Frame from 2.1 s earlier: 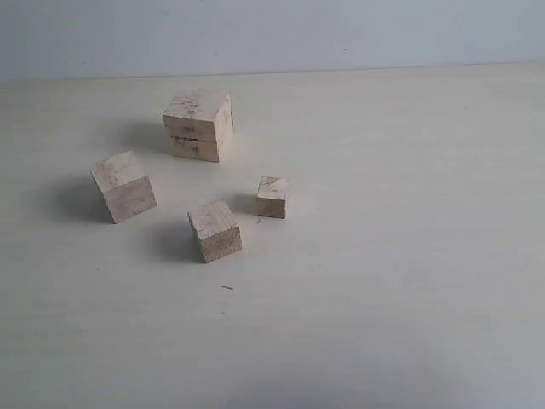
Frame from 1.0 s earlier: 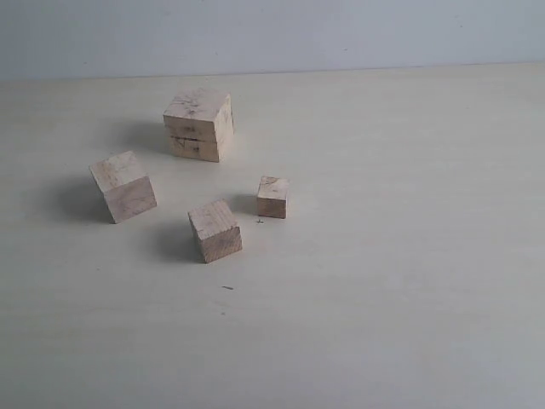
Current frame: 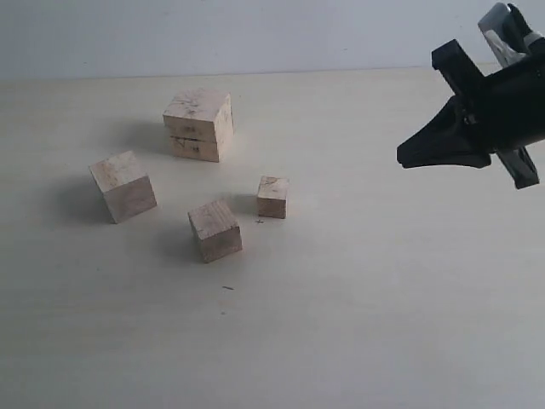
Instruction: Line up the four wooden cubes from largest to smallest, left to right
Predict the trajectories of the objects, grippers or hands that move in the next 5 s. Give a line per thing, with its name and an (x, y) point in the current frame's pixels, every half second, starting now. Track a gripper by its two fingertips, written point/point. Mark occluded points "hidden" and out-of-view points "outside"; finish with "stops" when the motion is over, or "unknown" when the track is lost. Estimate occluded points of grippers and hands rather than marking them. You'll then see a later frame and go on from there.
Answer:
largest wooden cube: (198, 124) (198, 124) (198, 124) (198, 124) (198, 124) (198, 124) (185, 74) (46, 126) (58, 176) (81, 189) (104, 201)
second-largest wooden cube: (123, 187) (123, 187) (123, 187) (123, 187) (123, 187) (123, 187) (123, 187) (123, 187) (129, 185) (169, 176) (208, 166)
robot's right gripper: (398, 157)/(399, 157) (339, 27)/(352, 41) (240, 36)/outside (194, 100)/(232, 55) (187, 123)/(220, 80) (194, 131)/(220, 97) (150, 67)/(181, 34) outside/(28, 66) (5, 187)/(32, 127) (98, 159)/(127, 113) (71, 209)/(89, 159)

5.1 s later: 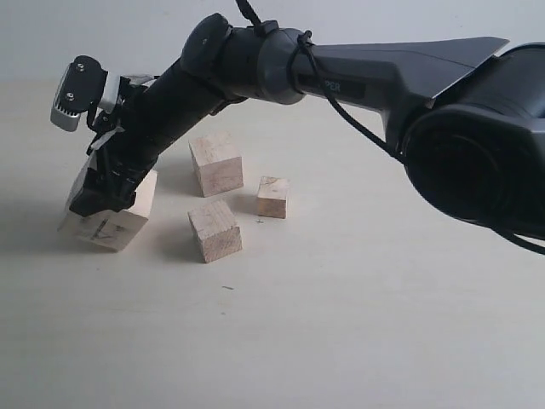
largest wooden cube: (109, 204) (117, 197) (130, 198) (126, 199) stops
second-largest wooden cube: (216, 164) (216, 164) (216, 164) (216, 164) (216, 164) (216, 164) (218, 165) (223, 166) (217, 170) (214, 176) (217, 178)
second-smallest wooden cube: (215, 231) (215, 231) (215, 231) (215, 231) (215, 231) (215, 231) (215, 231) (215, 231) (215, 231) (217, 235) (227, 250)
robot's right gripper: (72, 207)/(90, 156) (82, 205)/(100, 154) (91, 214)/(107, 164) (70, 200)/(96, 142) (82, 115)/(126, 62) (175, 105)/(230, 79) (191, 154)/(243, 132) (202, 170)/(244, 153) (198, 147)/(239, 127) (193, 186)/(236, 168) (211, 195)/(238, 161)

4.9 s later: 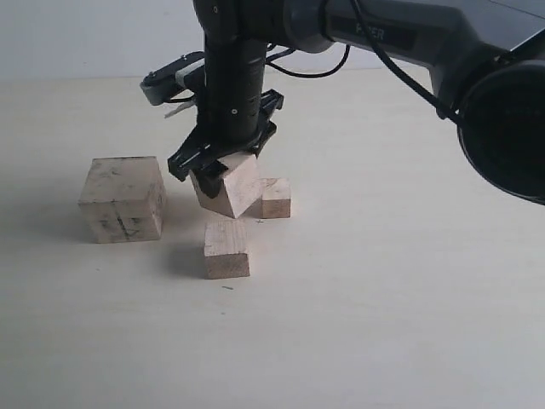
second-largest wooden cube: (227, 181) (188, 177) (191, 207) (180, 201) stops
robot's right gripper: (208, 193)/(244, 165) (194, 197)/(211, 160) (195, 227)/(202, 190) (182, 220)/(188, 182) (183, 232)/(193, 182) (181, 207)/(198, 154) (177, 155)/(210, 139) (205, 193)/(233, 173) (241, 248)/(253, 213) (230, 248)/(234, 195) (231, 260)/(233, 209)

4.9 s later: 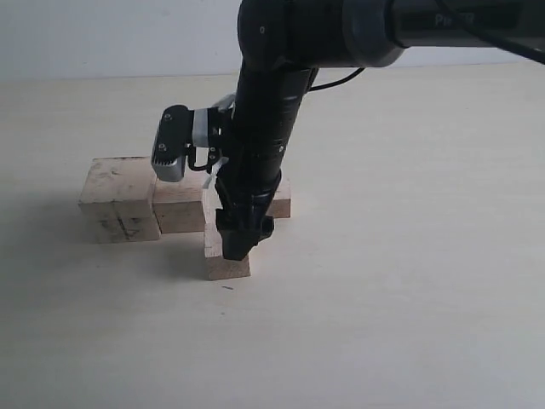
second-smallest wooden cube: (227, 250) (227, 250) (227, 250) (237, 237) (235, 215) (233, 198) (229, 200) (225, 202) stops
robot's right gripper: (229, 257)/(232, 205) (228, 256)/(229, 204) (232, 268)/(232, 223) (247, 255)/(244, 218) (249, 225)/(249, 190) (238, 215)/(239, 179) (233, 219)/(233, 183) (228, 219)/(229, 183) (230, 235)/(231, 183) (232, 206)/(245, 153) (253, 188)/(293, 144)

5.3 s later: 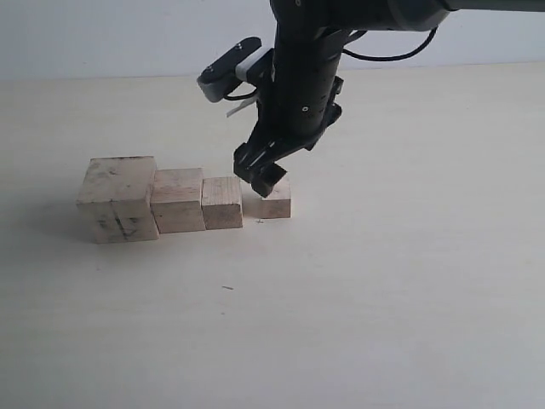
smallest wooden cube: (276, 198) (276, 198) (276, 198) (276, 198) (276, 198) (276, 198) (276, 198) (274, 198) (271, 198) (262, 203) (256, 207)
robot's right gripper: (260, 191)/(303, 149) (269, 180)/(302, 150) (258, 166)/(285, 139) (310, 179)/(313, 149) (274, 150)/(285, 127) (274, 169)/(285, 137) (281, 208)/(285, 172) (280, 212)/(283, 177) (279, 206)/(282, 183) (263, 218)/(265, 194) (261, 222)/(262, 197)

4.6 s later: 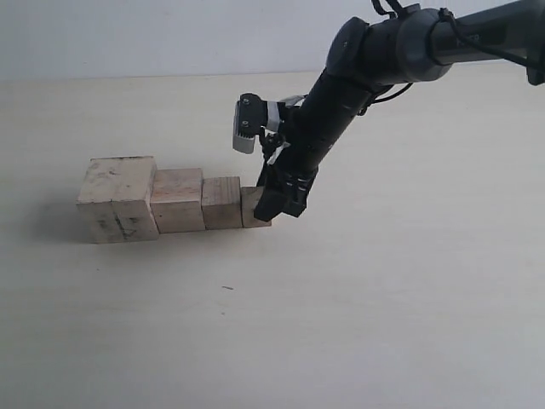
robot's right gripper: (261, 222)/(262, 197) (260, 222)/(262, 197) (258, 222)/(260, 195) (260, 229)/(266, 180) (292, 160)/(321, 125) (318, 158)/(318, 157) (319, 113)/(320, 113) outside outside outside outside

